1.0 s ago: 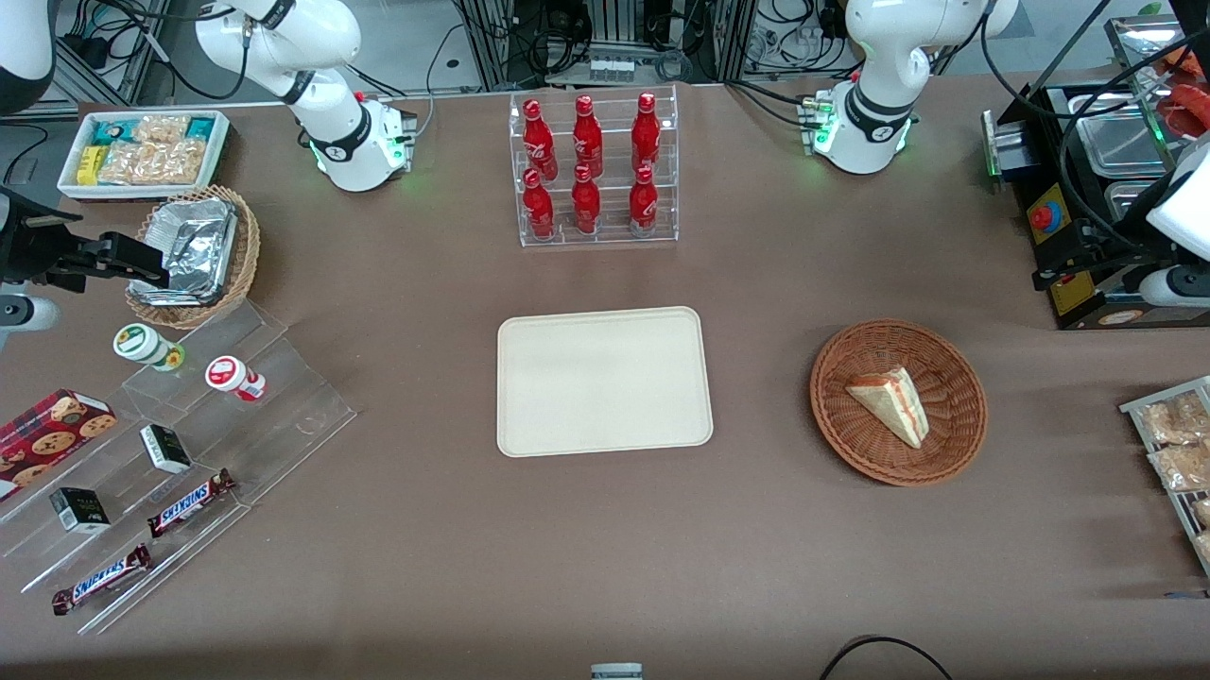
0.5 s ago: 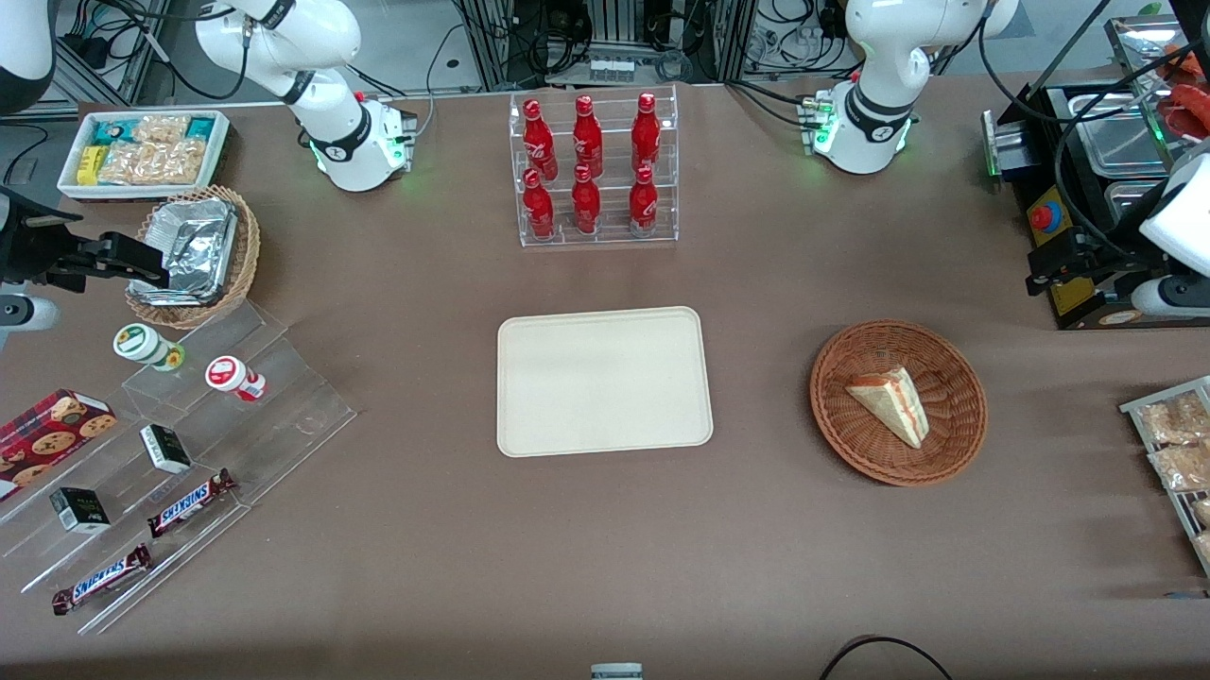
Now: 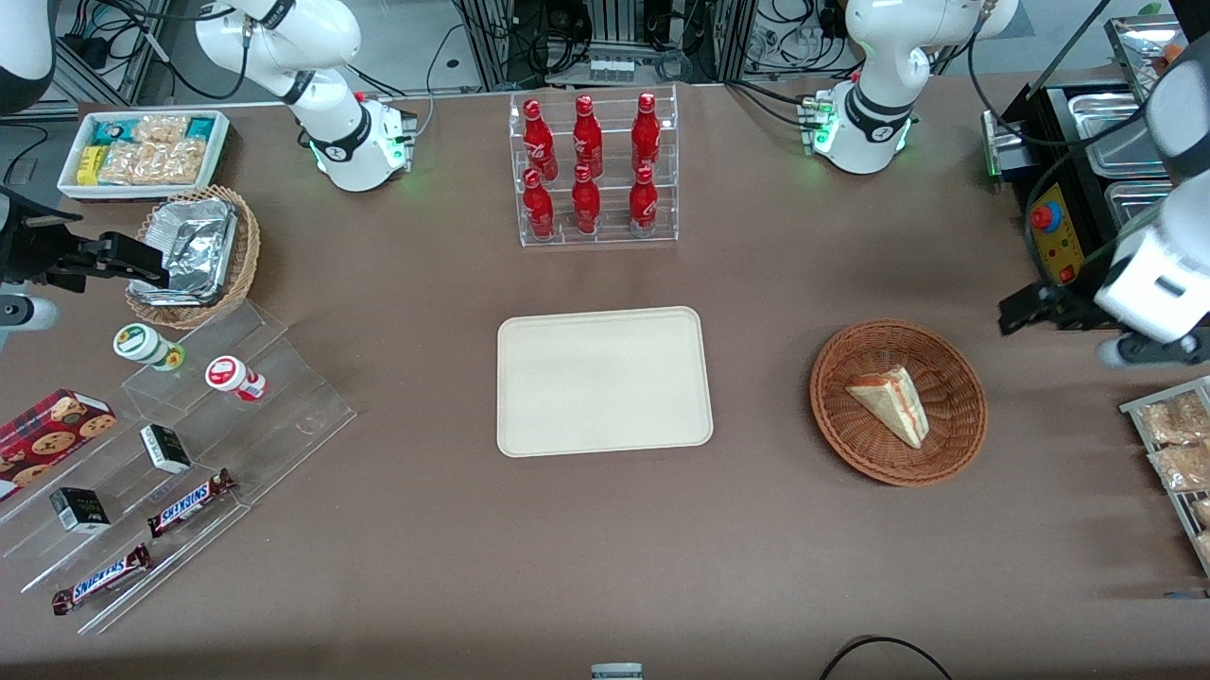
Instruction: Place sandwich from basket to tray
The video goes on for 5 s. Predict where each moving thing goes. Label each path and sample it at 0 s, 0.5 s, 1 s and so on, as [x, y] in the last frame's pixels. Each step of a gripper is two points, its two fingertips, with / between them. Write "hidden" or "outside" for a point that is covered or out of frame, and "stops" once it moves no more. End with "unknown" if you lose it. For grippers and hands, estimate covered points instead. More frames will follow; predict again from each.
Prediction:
triangular sandwich: [892, 404] [892, 404] [892, 404] [892, 404] [892, 404] [892, 406] [901, 405] [813, 393] [698, 379] [654, 374] [632, 371]
gripper: [1004, 328]/[1077, 322] [912, 383]/[965, 362] [890, 381]/[934, 356] [881, 385]/[923, 360] [874, 397]/[914, 372] [880, 398]/[902, 382] [896, 395]/[907, 388] [844, 370]/[853, 367] [693, 350]/[703, 349] [613, 342]/[621, 342] [599, 344]/[608, 344]

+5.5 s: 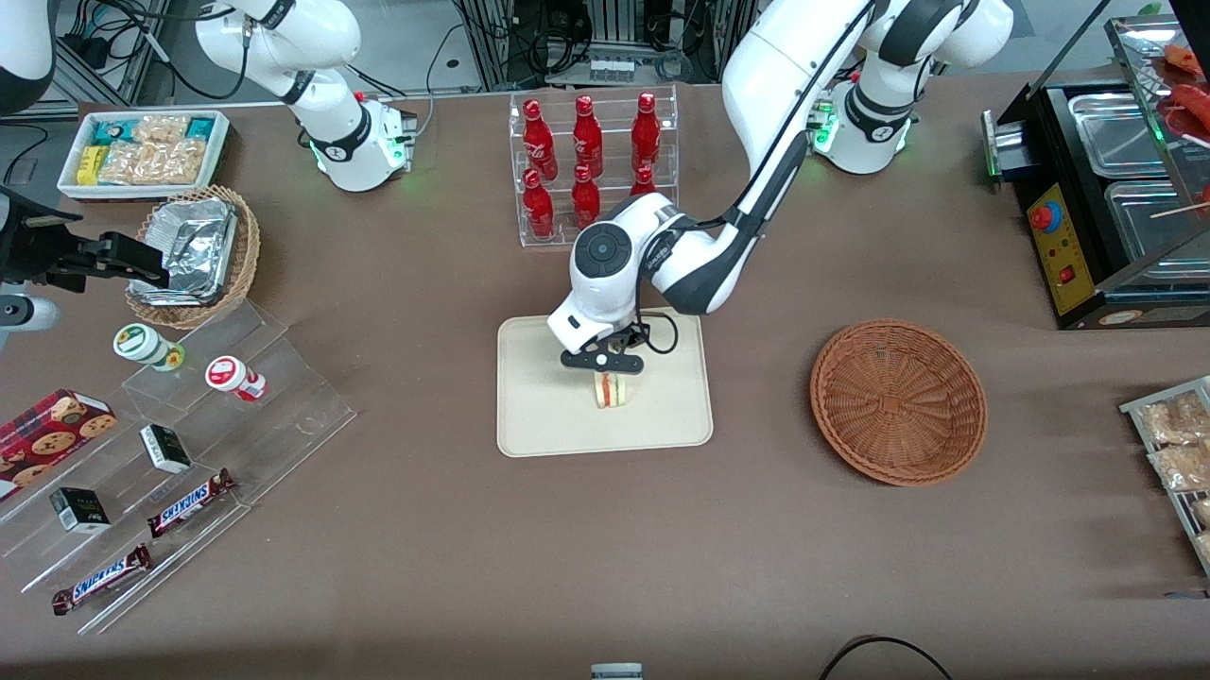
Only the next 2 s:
gripper: [604, 347]/[615, 348] [586, 347]/[634, 349] [683, 317]/[749, 307] [854, 302]/[928, 295] [1003, 290]/[1082, 293]

